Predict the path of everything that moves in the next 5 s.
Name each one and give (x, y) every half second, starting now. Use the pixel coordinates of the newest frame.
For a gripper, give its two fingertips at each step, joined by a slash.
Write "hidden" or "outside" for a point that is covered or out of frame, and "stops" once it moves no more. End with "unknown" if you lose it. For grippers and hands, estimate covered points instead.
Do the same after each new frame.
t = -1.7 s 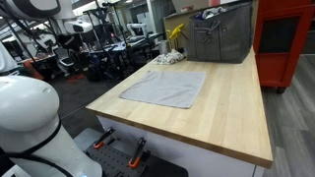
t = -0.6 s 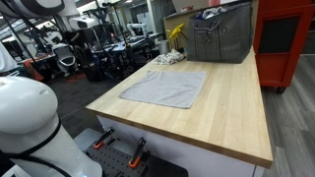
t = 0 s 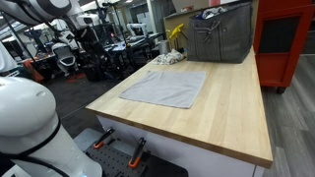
gripper: (105, 62)/(96, 60) (115, 54)/(106, 54) (121, 54)/(112, 55) (123, 55)/(115, 57) (126, 58)/(118, 59) (127, 59)/(119, 61) (127, 60)/(119, 62) (129, 62)/(122, 63) (135, 64)/(127, 64) (141, 65)/(134, 65) (145, 68)/(138, 69)

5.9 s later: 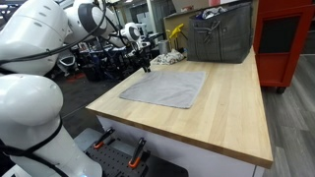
grey towel: (166, 88) (166, 88) (162, 86) (157, 85) (154, 84) (153, 83) (154, 84) stops
gripper: (149, 72)/(146, 72) (147, 72)/(147, 72) (145, 72)/(145, 72) (135, 66)/(135, 66) (129, 62)/(129, 62) (132, 62)/(132, 62) (135, 65)/(135, 64) (135, 71)/(135, 70) (140, 76)/(140, 76) (146, 80)/(146, 80) (144, 84)/(143, 84)

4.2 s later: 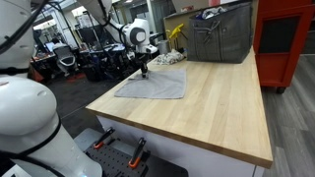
gripper: (144, 77)/(144, 77) (146, 83)/(146, 83) (142, 82)/(142, 82) (142, 70)/(142, 69) (145, 68)/(145, 68) (150, 71)/(150, 71) (151, 72)/(151, 72) (149, 73)/(149, 73) (156, 72)/(156, 71) (162, 72)/(162, 72) (162, 72)/(162, 72)

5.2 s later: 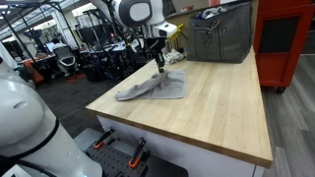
gripper: (162, 72)/(162, 72) (163, 72)/(163, 72) (170, 75)/(170, 75) (180, 81)/(180, 81) (184, 96)/(184, 96) (183, 97)/(183, 92) (184, 83)/(183, 71) (172, 62)/(170, 53) (166, 52)/(163, 43) (166, 53)/(163, 44) (165, 51)/(161, 42)

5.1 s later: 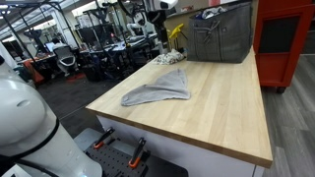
gripper: (166, 48)/(161, 40) (176, 39)/(167, 36) (185, 40)/(174, 40) (187, 49)/(175, 50) (184, 59)/(172, 60) (183, 63)/(171, 62) (182, 64)/(171, 64) (176, 65)/(169, 65) (171, 65)/(171, 65) (175, 69)/(175, 69) (175, 71)/(175, 71)

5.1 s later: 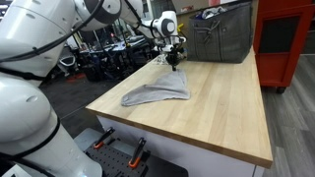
gripper: (174, 71)/(174, 71) (175, 67)/(175, 67) (179, 70)/(179, 70) (178, 70)/(178, 70) (178, 68)/(178, 68) (176, 64)/(176, 64) (182, 68)/(182, 68) (185, 64)/(185, 64) (178, 63)/(178, 63) (167, 72)/(166, 72) (168, 74)/(168, 74)

